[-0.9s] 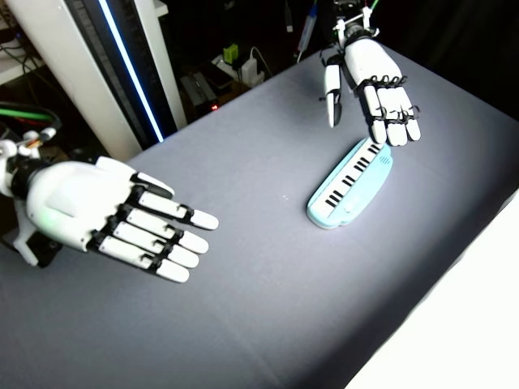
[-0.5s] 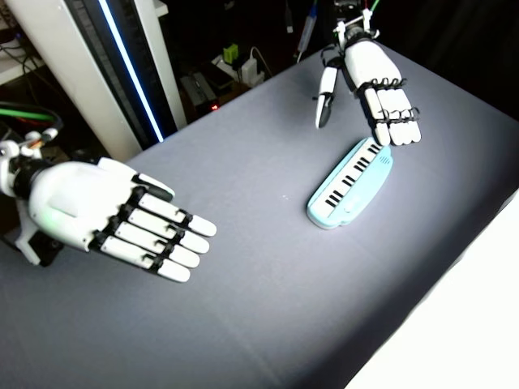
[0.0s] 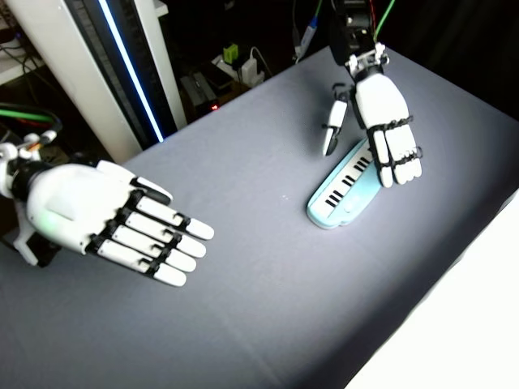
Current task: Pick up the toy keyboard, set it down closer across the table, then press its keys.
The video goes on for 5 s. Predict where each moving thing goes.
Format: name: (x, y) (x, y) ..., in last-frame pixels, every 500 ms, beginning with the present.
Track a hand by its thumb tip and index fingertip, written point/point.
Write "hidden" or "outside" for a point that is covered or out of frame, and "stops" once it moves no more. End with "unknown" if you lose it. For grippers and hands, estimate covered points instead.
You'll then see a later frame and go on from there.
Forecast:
light blue toy keyboard: (350, 183) (350, 183) (349, 179) (338, 173) (308, 178) (261, 213) (246, 228) stops
left hand: (170, 200)/(212, 234) (170, 202)/(211, 237) (168, 202)/(209, 238) (168, 202)/(208, 239) (171, 196)/(212, 231) (173, 172)/(216, 205) (172, 168)/(215, 201) (174, 176)/(217, 207) (188, 184)/(230, 220) (191, 185)/(232, 222) (179, 190)/(215, 228)
right hand: (326, 155)/(388, 186) (321, 166)/(380, 205) (324, 168)/(378, 201) (317, 164)/(364, 194) (289, 163)/(327, 199) (250, 188)/(269, 242) (230, 195)/(244, 254) (286, 153)/(327, 195) (332, 132)/(381, 156) (346, 125)/(399, 140) (347, 124)/(401, 137)

